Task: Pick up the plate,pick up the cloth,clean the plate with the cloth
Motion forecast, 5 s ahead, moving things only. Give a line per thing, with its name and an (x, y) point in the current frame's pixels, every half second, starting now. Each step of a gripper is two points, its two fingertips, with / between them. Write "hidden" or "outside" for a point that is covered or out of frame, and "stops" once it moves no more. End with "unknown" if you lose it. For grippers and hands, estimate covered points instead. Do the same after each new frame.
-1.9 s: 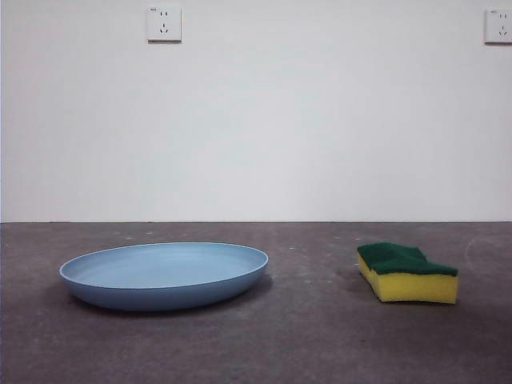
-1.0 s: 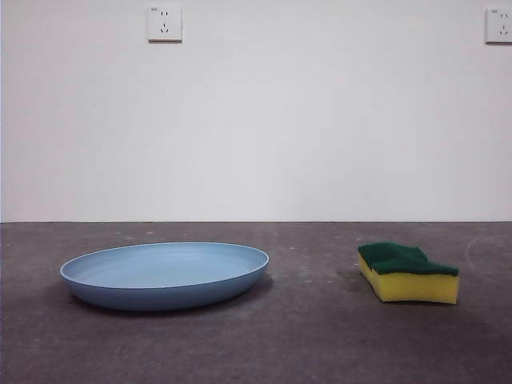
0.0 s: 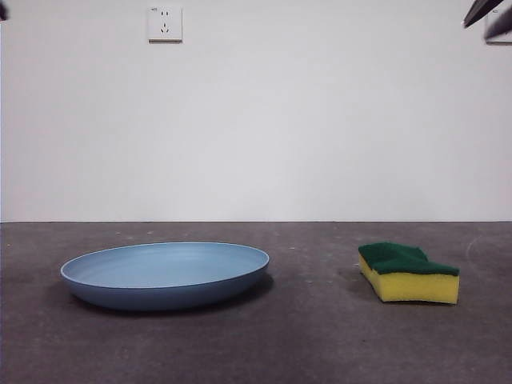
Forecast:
blue plate: (164, 275) (164, 275) (164, 275) (164, 275) (164, 275) (169, 224) (121, 94) (110, 76) (127, 158) (228, 182) (273, 172)
yellow and green sponge: (407, 274) (407, 274) (407, 274) (407, 274) (407, 274) (407, 274) (407, 274) (407, 274) (399, 213) (325, 123) (296, 138)
left gripper: (4, 18)/(8, 14) (25, 101)/(82, 58) (55, 181)/(119, 160) (61, 272)/(123, 263) (86, 270)/(98, 271) (95, 201)/(105, 203) (47, 67)/(57, 67) (36, 46)/(46, 47) (62, 125)/(71, 127) (155, 152)/(164, 154) (190, 150)/(200, 151)
right gripper: (464, 26)/(485, 38) (439, 26)/(510, 48) (449, 43)/(510, 62) (451, 46)/(510, 64) (452, 47)/(510, 64) (434, 51)/(510, 72) (371, 181)/(457, 190) (362, 265)/(437, 262) (385, 209)/(404, 209) (321, 111)/(332, 115) (292, 130)/(303, 133)

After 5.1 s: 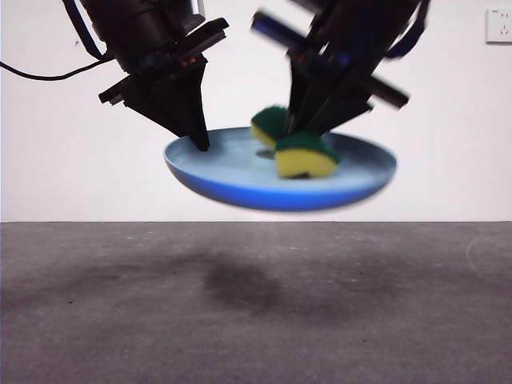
blue plate: (280, 169) (274, 186) (262, 204) (260, 198) (260, 188) (239, 193) (236, 205) (214, 253) (200, 270) stops
yellow and green sponge: (292, 145) (236, 182) (344, 205) (243, 171) (306, 209) (277, 175) (268, 127) (373, 72) (401, 70) (380, 190) (396, 266)
left gripper: (195, 149)/(205, 150) (191, 154)/(201, 155) (179, 162)/(189, 164) (185, 159)/(193, 161) (178, 151)/(187, 152) (153, 163)/(163, 166) (161, 182)/(170, 183) (145, 230)/(153, 232) (120, 236)/(160, 236) (117, 28)/(178, 13) (57, 8)/(110, 0)
right gripper: (288, 138)/(298, 141) (234, 173)/(248, 177) (335, 203)/(344, 203) (236, 164)/(246, 168) (305, 207)/(316, 208) (273, 173)/(283, 175) (261, 121)/(271, 124) (363, 65)/(373, 66) (392, 62)/(402, 63) (372, 186)/(382, 186) (392, 260)/(404, 260)

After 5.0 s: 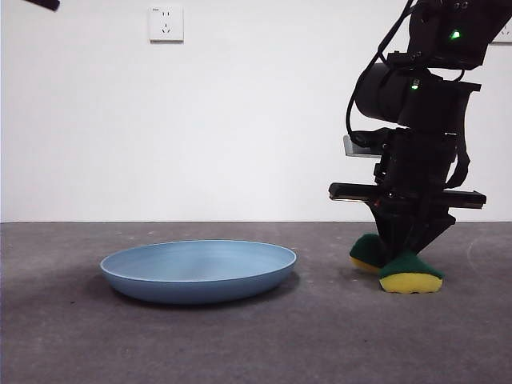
left gripper: (58, 8)/(110, 0) (54, 7)/(106, 0) (58, 16)/(85, 6) (52, 45)/(56, 38) (31, 91)/(36, 85) (24, 110)/(30, 104) outside outside outside outside outside
right gripper: (394, 261)/(403, 261) (357, 234)/(425, 236) (361, 131)/(400, 141) (392, 79)/(396, 85) (422, 81)/(425, 89) (422, 81)/(425, 89) (422, 81)/(425, 89) (422, 81)/(425, 89) (422, 81)/(425, 89) (422, 81)/(425, 89) outside

